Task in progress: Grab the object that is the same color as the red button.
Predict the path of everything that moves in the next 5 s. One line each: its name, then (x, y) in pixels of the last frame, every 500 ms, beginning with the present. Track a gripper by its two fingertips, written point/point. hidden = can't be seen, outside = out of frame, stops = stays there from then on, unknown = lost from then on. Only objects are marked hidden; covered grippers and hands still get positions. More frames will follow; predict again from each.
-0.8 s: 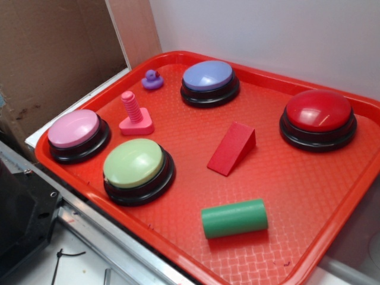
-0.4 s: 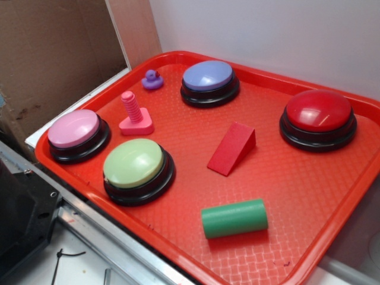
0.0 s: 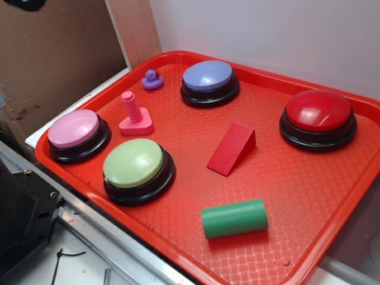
red wedge block: (232, 148) (232, 148) (232, 148) (232, 148) (232, 148) (232, 148) (232, 147) (232, 147) (223, 148) (206, 133) (180, 85)
robot's right gripper: outside/(33, 2) outside (157, 18)/(177, 39) (185, 43)/(200, 71) (201, 25)/(234, 48) (202, 44)/(241, 58) (205, 112)/(237, 134) (226, 135)/(256, 158) (231, 143)/(258, 164) (216, 129)/(232, 148) (177, 38)/(185, 55)

